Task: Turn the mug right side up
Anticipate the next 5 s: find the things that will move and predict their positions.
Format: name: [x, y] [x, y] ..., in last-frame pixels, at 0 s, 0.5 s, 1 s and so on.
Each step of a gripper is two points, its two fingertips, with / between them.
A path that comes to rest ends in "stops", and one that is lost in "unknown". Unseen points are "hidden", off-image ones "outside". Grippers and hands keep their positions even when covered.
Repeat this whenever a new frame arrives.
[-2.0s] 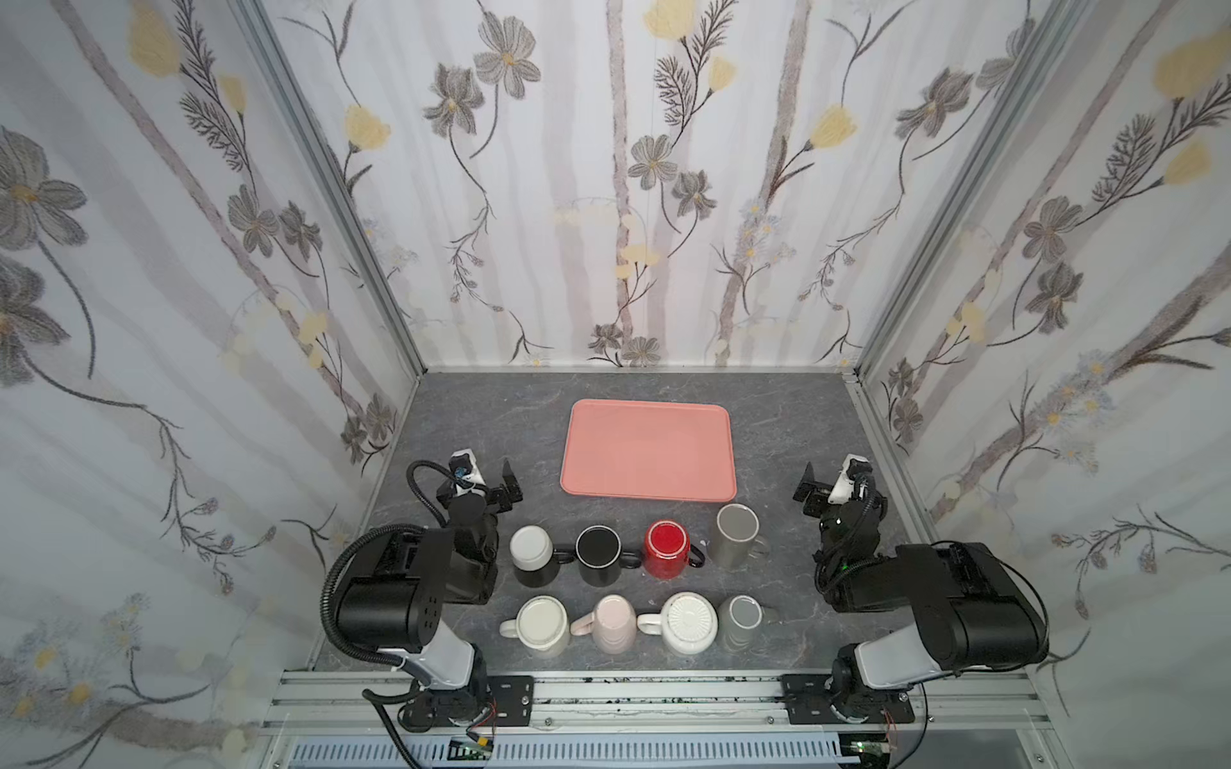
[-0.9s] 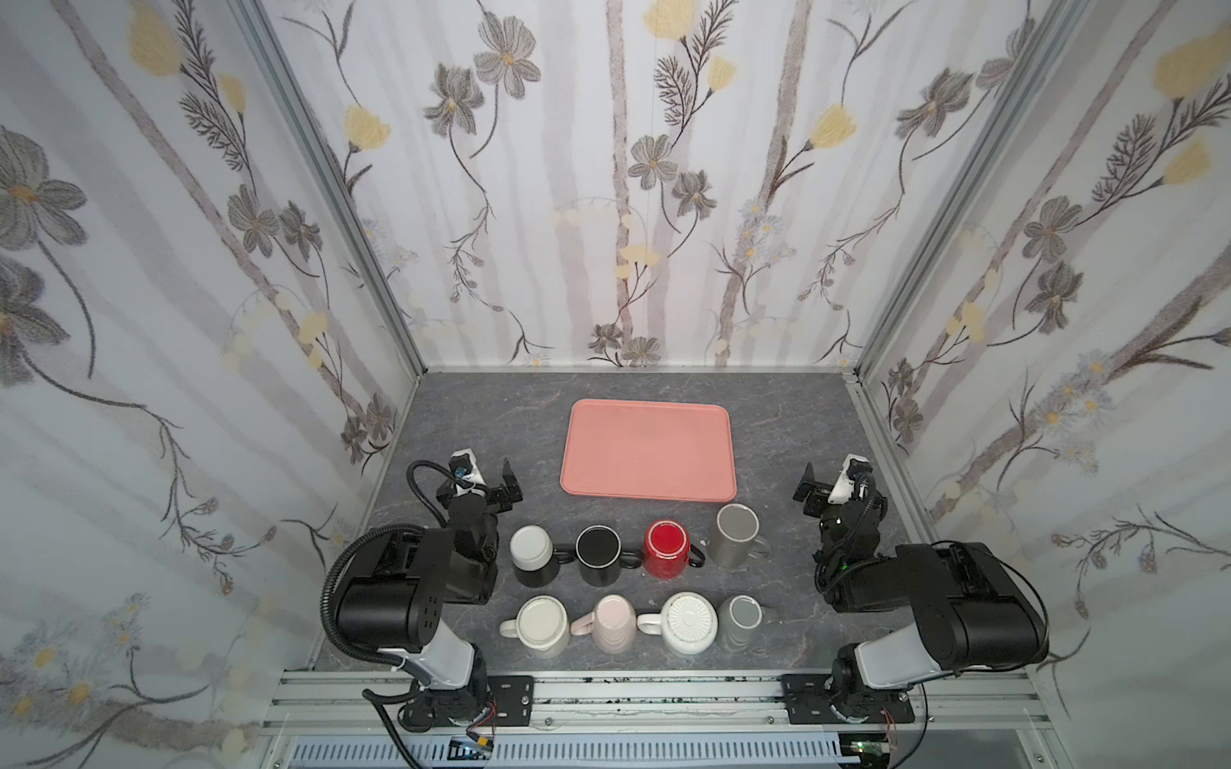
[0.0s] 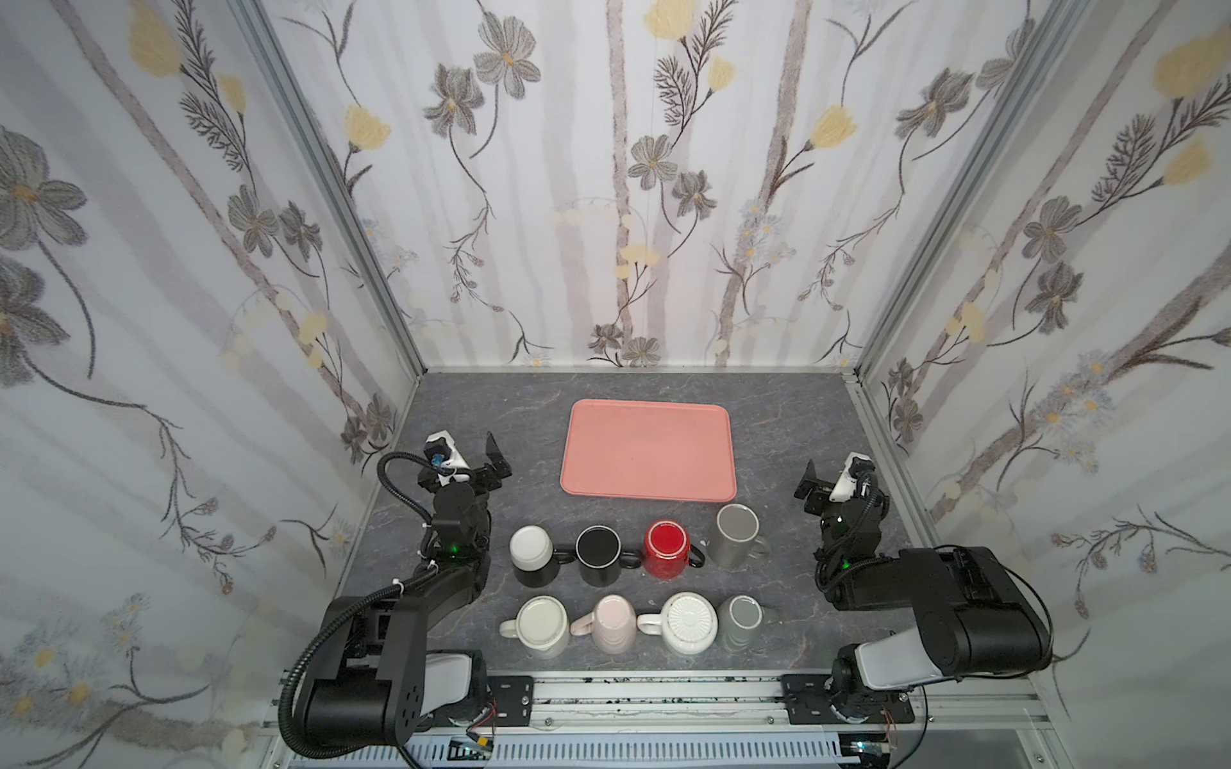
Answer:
dark gray mug: [735, 536] [735, 536] [735, 536] [735, 536] [733, 536] [719, 532] [717, 529] [714, 515] [710, 513] [706, 513] [717, 509]
left gripper: [448, 434]/[489, 433] [442, 438]/[452, 419] [467, 427]/[479, 406] [528, 439]/[545, 432] [549, 431]/[564, 418] [554, 435]/[568, 421] stops
right gripper: [812, 458]/[850, 461] [831, 448]/[858, 433] [796, 463]/[816, 442] [748, 504]/[759, 479] [720, 529]/[728, 506] [713, 535]/[723, 512] [711, 546]/[719, 524] [708, 534]/[719, 515] [714, 536]/[723, 523] stops

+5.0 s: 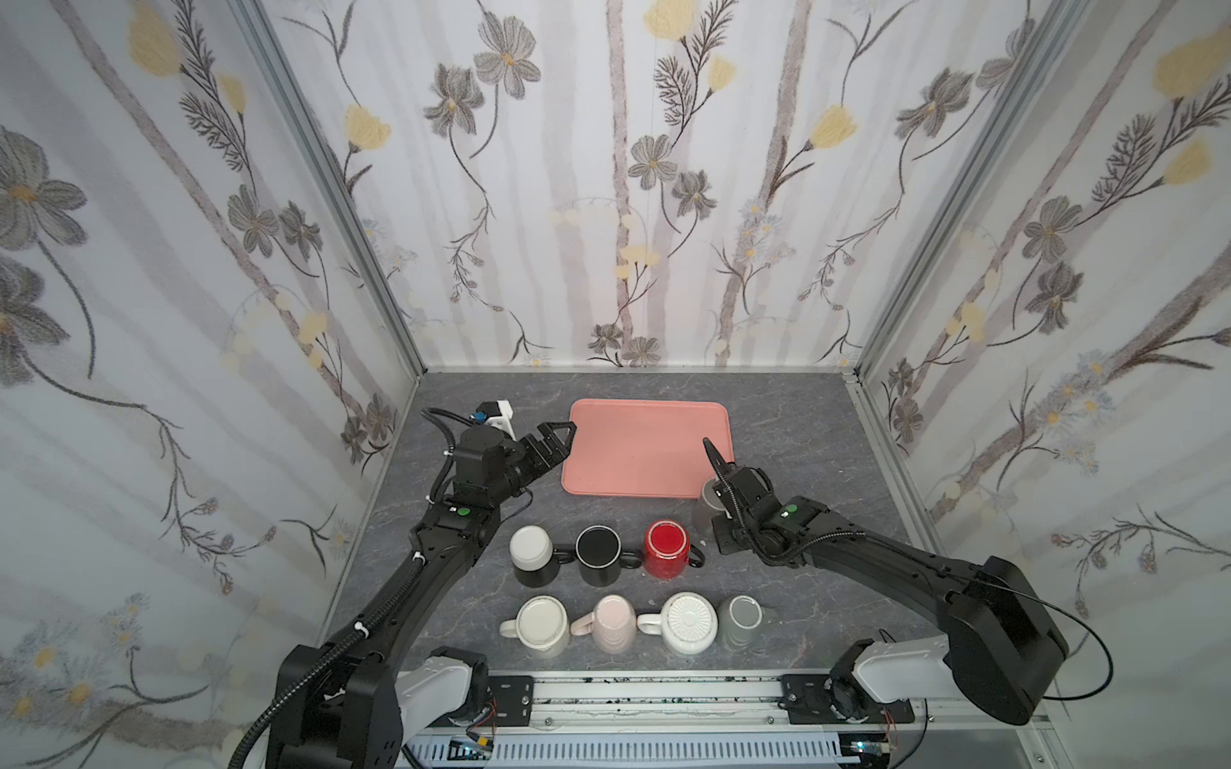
dark gray mug: [717, 509] [716, 458] [640, 384] [604, 369] [594, 379] [594, 376] [593, 392] [591, 399] stops
left gripper: [562, 434]/[575, 423] [566, 427]/[575, 413] [583, 429]/[589, 419] [591, 419]/[596, 409] [589, 413]/[592, 408] [586, 405]/[590, 400] [589, 417]/[595, 414] [589, 421]/[595, 419] [586, 423]/[597, 422] [583, 416]/[603, 417] [585, 400]/[610, 404]
right gripper: [717, 533]/[723, 527] [723, 484]/[729, 479] [646, 413]/[650, 408] [610, 400]/[614, 396] [604, 409]/[608, 404] [629, 416]/[637, 406] [679, 431]/[689, 423] [703, 438]/[713, 430] [709, 438]/[719, 431] [705, 449]/[715, 441] [698, 477]/[710, 467]

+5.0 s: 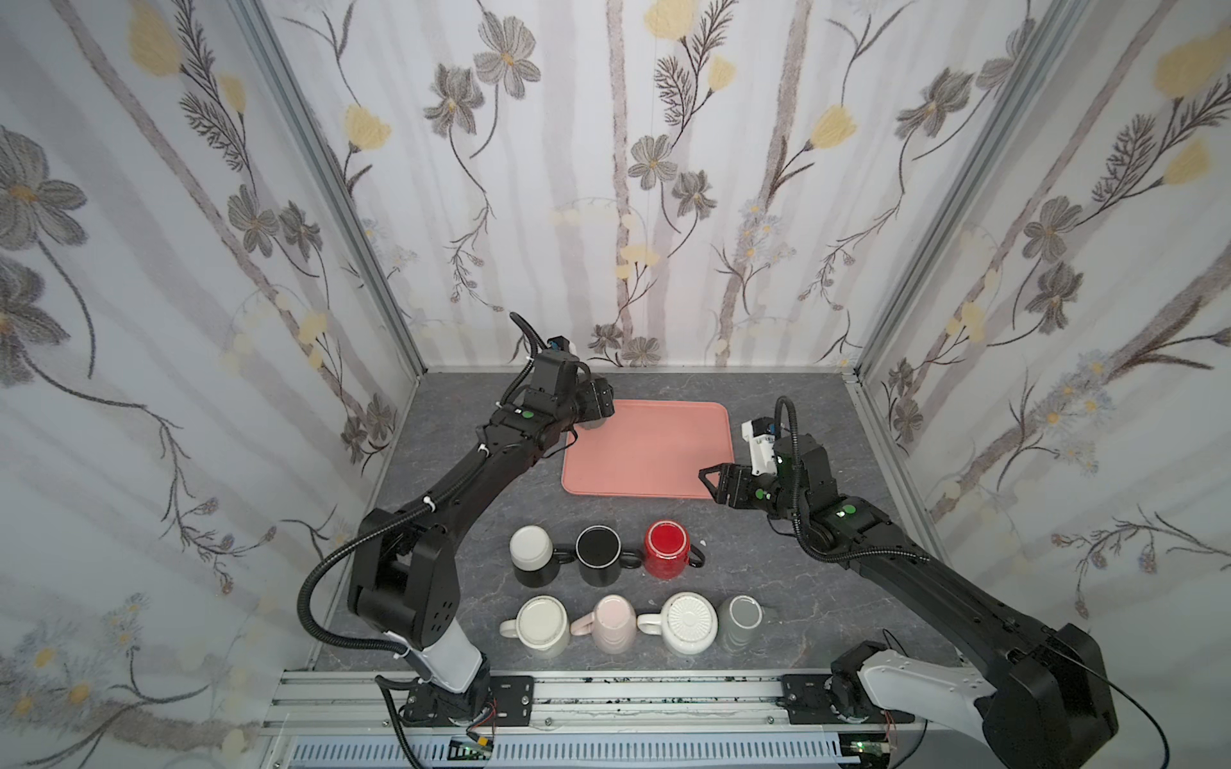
light gray mug with cream interior: [741, 621] [741, 621] [741, 621] [741, 621] [736, 589] [727, 548] [725, 546] [725, 546] [721, 556] stops
left gripper: [585, 400]/[610, 404] [591, 413]/[614, 415] [591, 427]/[614, 427] [585, 427]/[608, 427] stops
right gripper: [698, 477]/[710, 467] [706, 534]/[717, 517] [735, 586]/[744, 561] [744, 650]/[752, 623] [730, 610]/[739, 587] [712, 563]/[723, 540] [758, 531]/[771, 509] [756, 529]/[767, 506] [742, 558]/[754, 535] [736, 566]/[748, 545] [728, 580]/[740, 562]

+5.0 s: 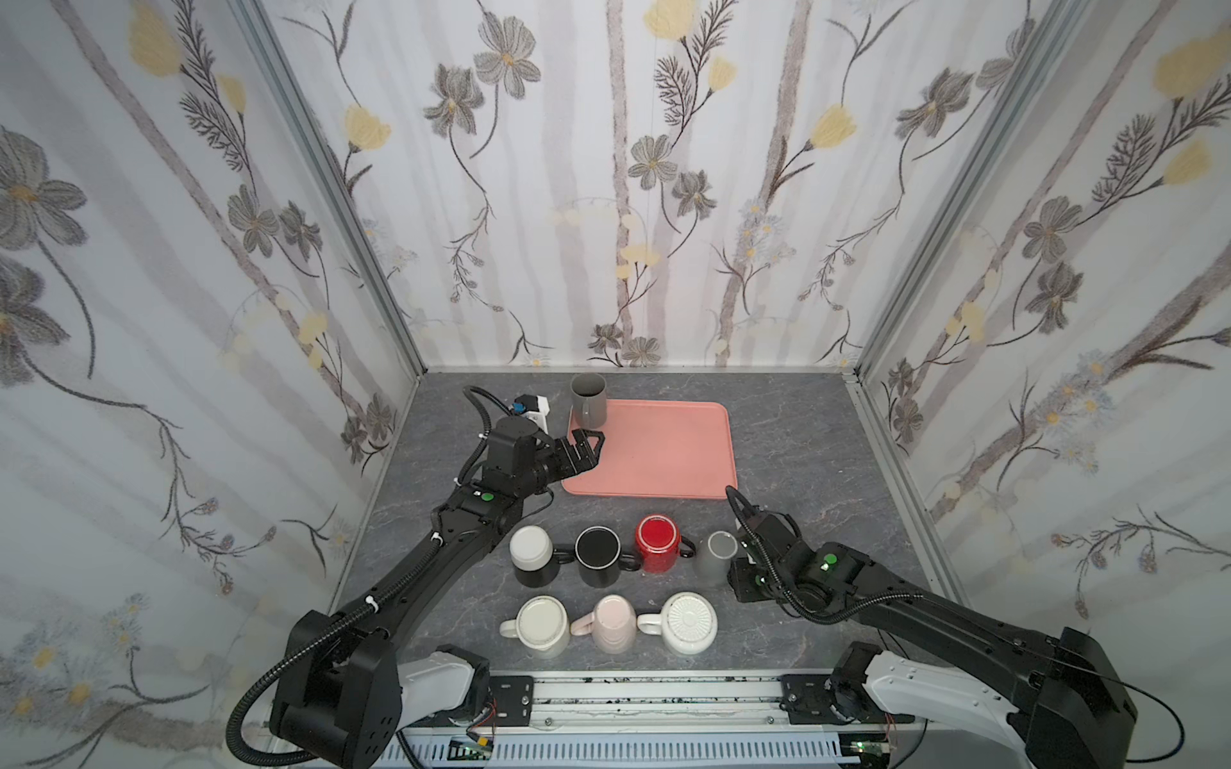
light gray mug with cream interior: [717, 559] [717, 554] [729, 552] [698, 436] [654, 386] [624, 371] [620, 374] [633, 363] [637, 381] [634, 397] [632, 400]
left gripper: [581, 433]/[604, 433] [581, 433]/[604, 433] [581, 433]/[606, 433] [594, 429]/[615, 427] [601, 415]/[614, 419] [605, 407]/[612, 412] [609, 403]/[614, 407] [621, 390]/[628, 393] [630, 405]/[637, 406] [631, 419]/[637, 419] [628, 419]/[639, 419]
right gripper: [729, 581]/[741, 561] [721, 577]/[731, 567] [727, 573]/[733, 567] [694, 469]/[700, 463] [646, 420]/[651, 414] [619, 406]/[623, 400] [629, 410]/[637, 402] [666, 412]/[681, 403] [716, 430]/[738, 427] [735, 441]/[758, 440] [737, 443]/[760, 443]

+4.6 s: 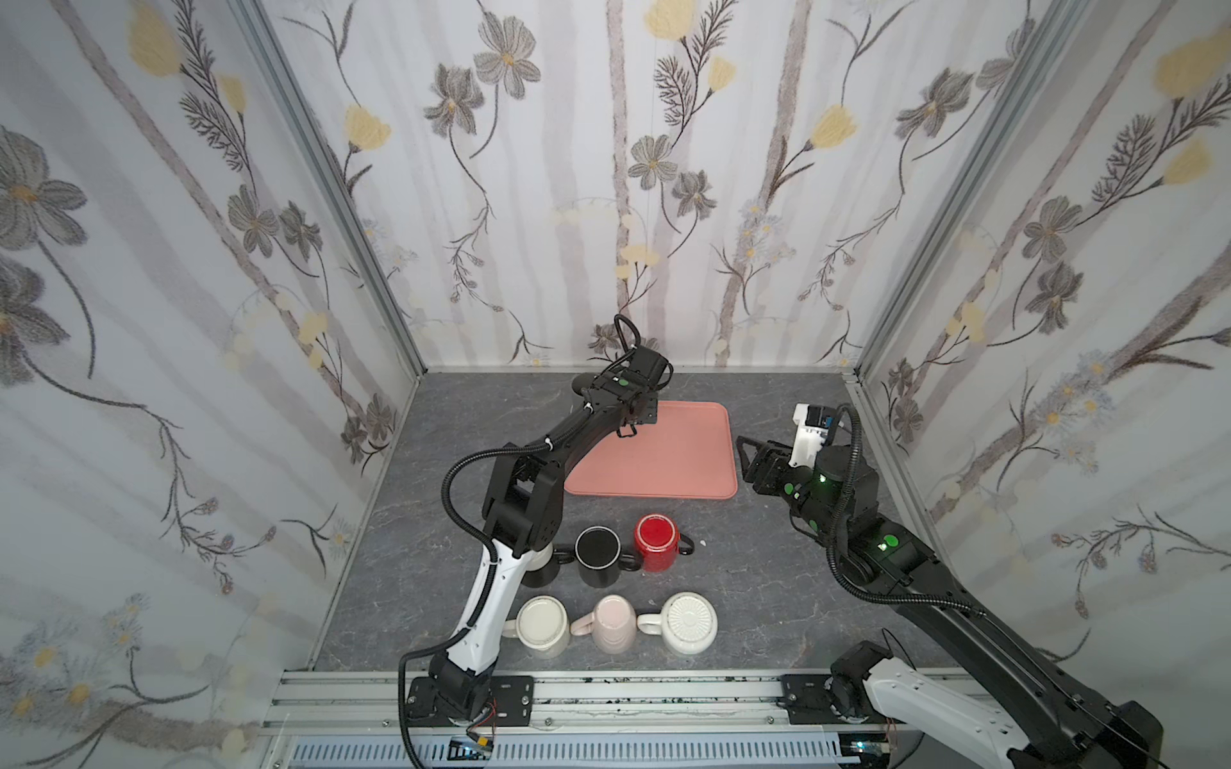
red mug: [658, 542] [658, 542] [658, 542] [658, 542] [658, 542] [658, 542] [665, 527] [656, 529] [651, 529] [650, 526] [662, 507]
left gripper: [631, 421]/[637, 421] [627, 419]/[640, 419] [623, 416]/[643, 416] [623, 398]/[648, 400] [614, 409]/[639, 408] [594, 433]/[619, 427] stops
right gripper: [737, 442]/[760, 442] [737, 443]/[760, 444] [737, 444]/[760, 445] [729, 463]/[752, 463] [692, 507]/[712, 500] [648, 556]/[667, 540] [654, 534]/[673, 521] [656, 540]/[675, 525] [659, 545]/[675, 531] [662, 545]/[670, 538] [672, 529]/[677, 523]

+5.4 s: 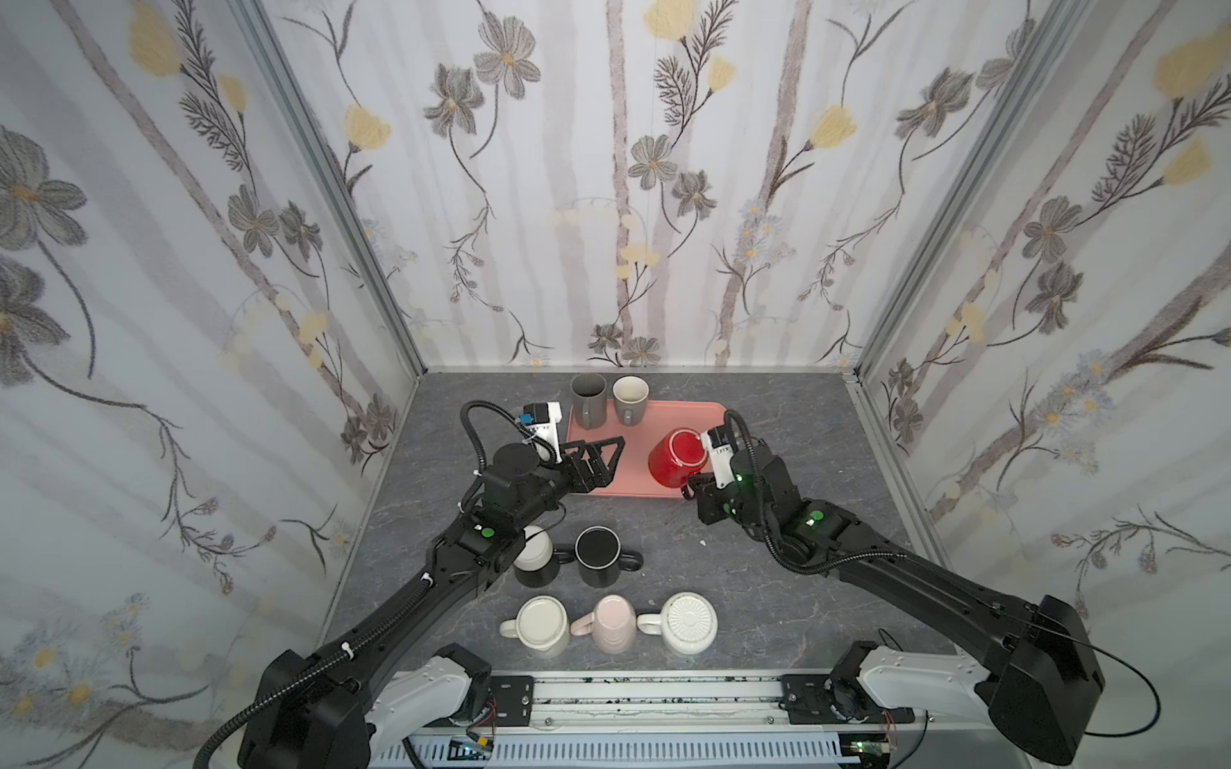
red mug: [679, 459] [647, 394] [621, 384] [624, 386] [615, 392] [597, 415] [584, 451] hidden hidden [585, 456] [585, 456]
left gripper: [604, 444]/[625, 438] [616, 433]/[631, 438] [623, 424]/[633, 428] [623, 422]/[630, 426] [613, 422]/[619, 425] [598, 440]/[605, 442] [587, 473]/[595, 473] [588, 477]/[596, 477] [583, 477]/[602, 479] [580, 463]/[604, 466] [572, 436]/[595, 435]
right gripper: [683, 486]/[689, 481] [656, 424]/[660, 418] [634, 416]/[638, 411] [634, 420]/[639, 413] [650, 430]/[661, 421] [668, 443]/[685, 432] [676, 451]/[696, 442] [682, 450]/[702, 440] [681, 453]/[704, 444] [656, 490]/[682, 476] [623, 558]/[647, 543]

